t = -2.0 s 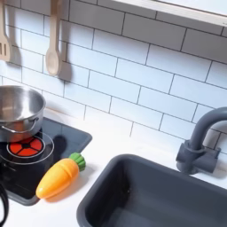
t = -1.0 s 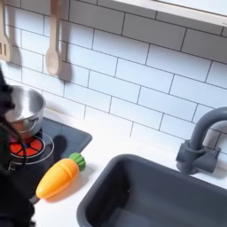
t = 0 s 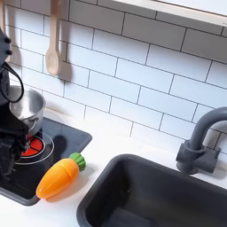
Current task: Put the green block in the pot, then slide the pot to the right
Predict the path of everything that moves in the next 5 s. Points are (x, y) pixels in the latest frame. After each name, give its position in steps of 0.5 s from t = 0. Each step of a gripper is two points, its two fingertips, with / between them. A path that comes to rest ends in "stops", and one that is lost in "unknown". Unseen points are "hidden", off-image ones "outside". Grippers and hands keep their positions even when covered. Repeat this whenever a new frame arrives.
black robot gripper: (0, 166)/(6, 176) (0, 146)/(2, 156) (0, 130)/(0, 139) (0, 137)/(0, 146) (0, 146)/(0, 155) (0, 153)/(0, 163) (0, 160)/(2, 170) (0, 163)/(3, 173) (0, 165)/(0, 172) (0, 158)/(2, 164) (0, 150)/(4, 156)

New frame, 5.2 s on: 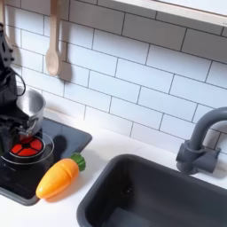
green block: hidden hidden (5, 93) (9, 85) (12, 85) (15, 95) (7, 110) (3, 113) (4, 114) (8, 118) (15, 126)
steel pot: (13, 113) (13, 113) (13, 113) (13, 113) (13, 113) (13, 113) (13, 113) (13, 113) (14, 114) (17, 118) (24, 127)
black robot gripper: (0, 147)/(5, 153) (0, 118)/(14, 123) (1, 97)/(20, 102) (2, 90)/(25, 95) (4, 88)/(27, 94) (6, 88)/(29, 94) (4, 93)/(31, 101) (1, 104)/(30, 113) (0, 114)/(29, 122) (2, 117)/(31, 126) (9, 124)/(39, 134)

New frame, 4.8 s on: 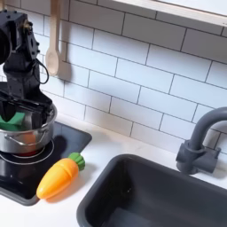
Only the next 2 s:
green block: (12, 123) (18, 130) (22, 135) (23, 138) (24, 140)
steel pot: (22, 124) (28, 132) (32, 138) (33, 140) (35, 142)
black robot gripper: (7, 122)/(37, 131) (13, 128)/(43, 139) (18, 133)/(48, 144) (20, 135)/(50, 146) (22, 137)/(53, 149)

